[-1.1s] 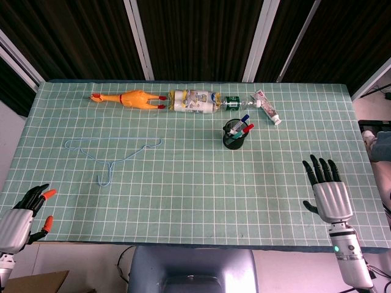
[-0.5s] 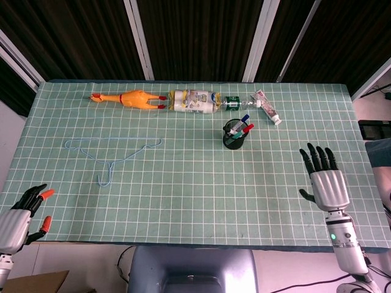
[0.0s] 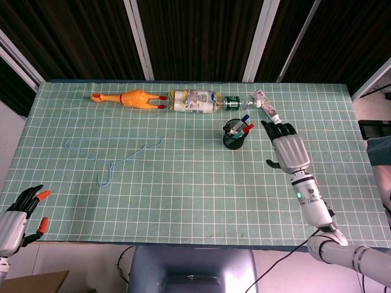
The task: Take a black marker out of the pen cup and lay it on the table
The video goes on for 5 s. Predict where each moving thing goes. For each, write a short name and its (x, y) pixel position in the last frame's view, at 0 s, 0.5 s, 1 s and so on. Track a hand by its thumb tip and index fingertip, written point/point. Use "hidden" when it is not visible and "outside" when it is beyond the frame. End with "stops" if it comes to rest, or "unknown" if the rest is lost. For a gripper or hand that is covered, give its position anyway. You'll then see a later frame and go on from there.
white marker with black cap: (233, 133) (233, 133) (233, 133) (233, 133) (233, 133) (233, 132) (233, 132) (232, 131) (220, 132) (225, 149) (241, 165)
right robot hand: (267, 161)/(263, 121) (250, 142)/(242, 120) (236, 137)/(232, 123) (230, 134)/(227, 124) (229, 134)/(227, 124) (227, 131)/(227, 125) (227, 131)/(227, 125) (222, 129)/(222, 123) (206, 132)/(206, 125) (212, 154)/(210, 147) (229, 169)/(227, 163)

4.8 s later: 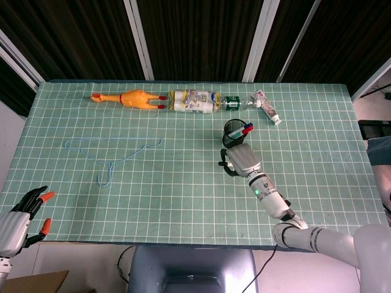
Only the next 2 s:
white marker with black cap: (238, 164) (245, 168) (244, 164) (243, 161) (243, 161)
right robot hand: (225, 167)/(224, 161) (233, 172)/(233, 167) (235, 175)/(232, 162) (236, 179)/(230, 159) (282, 185)/(280, 158)

